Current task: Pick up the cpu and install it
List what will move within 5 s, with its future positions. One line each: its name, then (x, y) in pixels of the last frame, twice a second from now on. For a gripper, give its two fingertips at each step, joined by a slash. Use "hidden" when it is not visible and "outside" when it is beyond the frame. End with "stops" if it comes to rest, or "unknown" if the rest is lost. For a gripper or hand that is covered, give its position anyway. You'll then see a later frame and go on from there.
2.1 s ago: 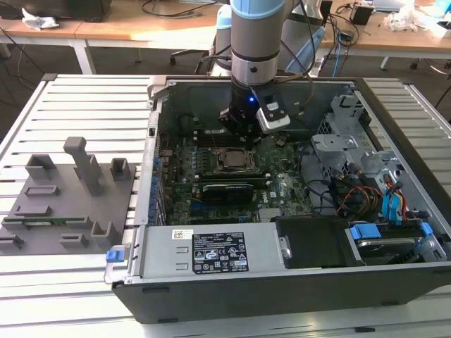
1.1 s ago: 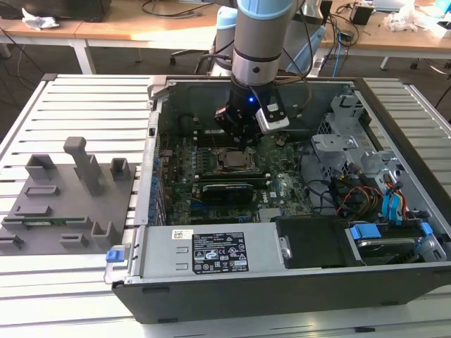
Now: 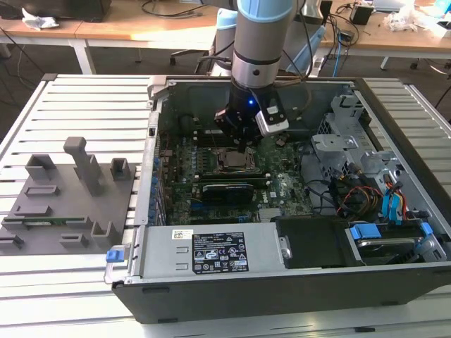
gripper: (241, 152)/(241, 152) (238, 155)/(238, 155) (236, 158)/(235, 158) (235, 159)/(235, 159) (236, 159)/(236, 159) (236, 159)/(236, 159) (236, 159)/(236, 159) (237, 159)/(236, 159) (237, 158)/(236, 158) (234, 158)/(234, 158) (233, 159)/(233, 159)

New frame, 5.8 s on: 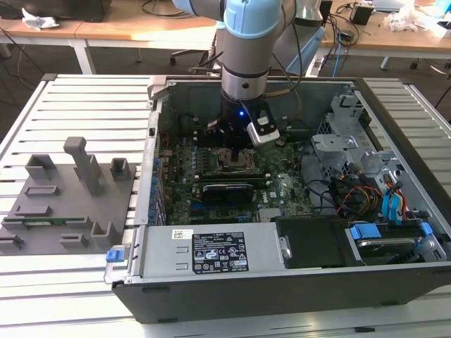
gripper: (234, 160)/(234, 160) (236, 160)/(236, 160) (237, 158)/(237, 158) (237, 156)/(237, 156) (237, 156)/(237, 156) (233, 156)/(233, 156) (225, 157)/(225, 157) (221, 159)/(220, 159) (217, 159)/(216, 159) (217, 158)/(217, 158) (220, 158)/(220, 158)

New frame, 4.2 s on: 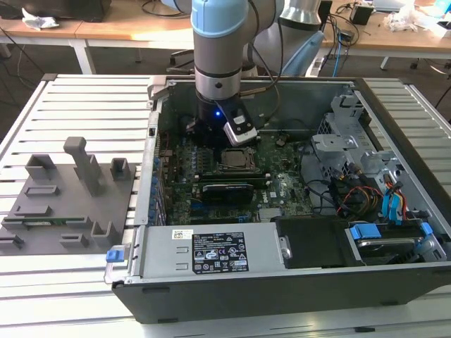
gripper: (217, 159)/(216, 159) (217, 157)/(217, 157) (224, 158)/(224, 158) (230, 159)/(229, 159) (236, 160)/(236, 160) (238, 159)/(238, 159) (239, 155)/(239, 155) (239, 152)/(239, 152) stops

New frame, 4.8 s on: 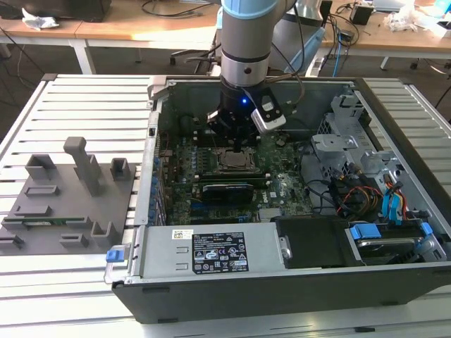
gripper: (237, 151)/(236, 151) (237, 151)/(236, 151) (237, 150)/(236, 150) (237, 148)/(237, 149) (237, 145)/(237, 145) (238, 142)/(237, 142) (238, 142)/(237, 142) (237, 142)/(237, 142) (231, 142)/(231, 142) (224, 142)/(224, 142) (216, 142)/(215, 142)

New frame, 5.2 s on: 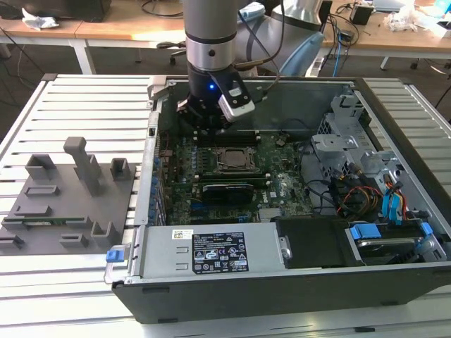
metal CPU socket lever: (214, 139) (214, 139) (214, 139) (214, 139) (214, 139) (214, 139) (214, 139) (214, 139) (222, 140) (228, 140) (228, 140)
gripper: (213, 142)/(212, 142) (207, 142)/(207, 142) (204, 142)/(204, 142) (202, 138)/(202, 138) (202, 132)/(201, 132) (202, 129)/(201, 129) (202, 129)/(202, 129) (208, 129)/(208, 129) (216, 129)/(216, 129) (227, 130)/(227, 130) (235, 130)/(235, 130)

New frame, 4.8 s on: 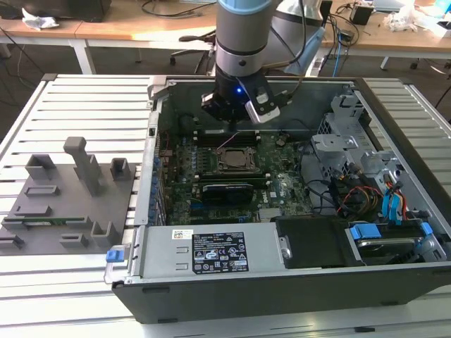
gripper: (232, 130)/(232, 130) (240, 130)/(239, 130) (246, 130)/(245, 130) (242, 131)/(242, 131) (241, 134)/(241, 134) (241, 136)/(241, 136) (241, 138)/(241, 138) (241, 140)/(240, 140) (239, 141)/(239, 141) (236, 141)/(236, 141) (234, 140)/(234, 140)

